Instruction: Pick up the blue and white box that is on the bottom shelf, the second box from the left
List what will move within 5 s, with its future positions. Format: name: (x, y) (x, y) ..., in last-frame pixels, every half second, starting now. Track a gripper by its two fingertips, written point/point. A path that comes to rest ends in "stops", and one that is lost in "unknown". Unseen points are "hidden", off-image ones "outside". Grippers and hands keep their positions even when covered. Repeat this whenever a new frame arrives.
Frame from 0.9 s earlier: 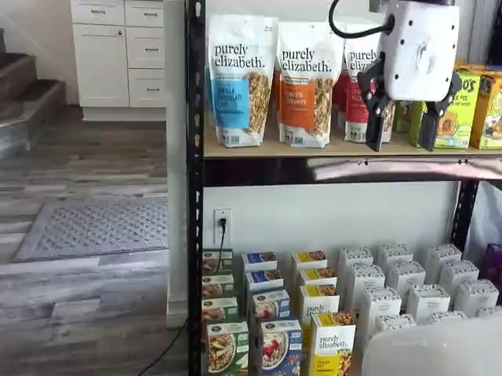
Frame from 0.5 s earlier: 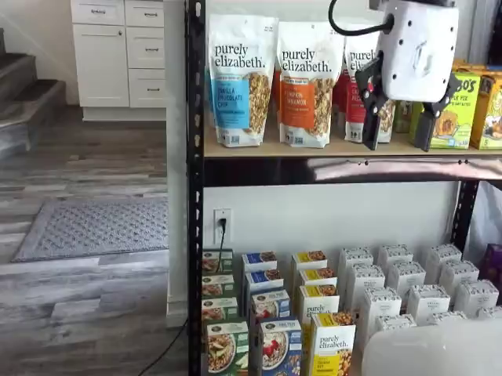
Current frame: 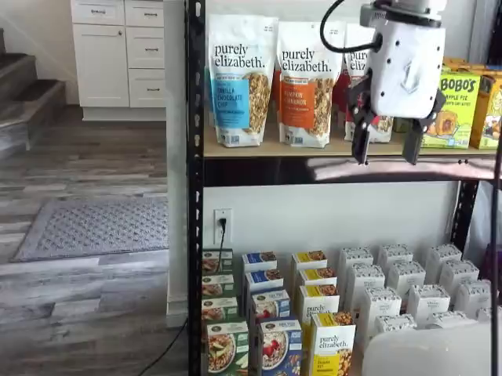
robot gripper: (361, 163)/(412, 163) (344, 186)/(394, 187) (332, 217)/(380, 216) (321, 244)/(366, 241) (309, 264)/(351, 262) (294, 282)/(335, 281) (281, 297)/(320, 296) (278, 305)/(315, 303) (280, 309)/(316, 308) (281, 315)/(315, 313) (276, 321)/(309, 320)

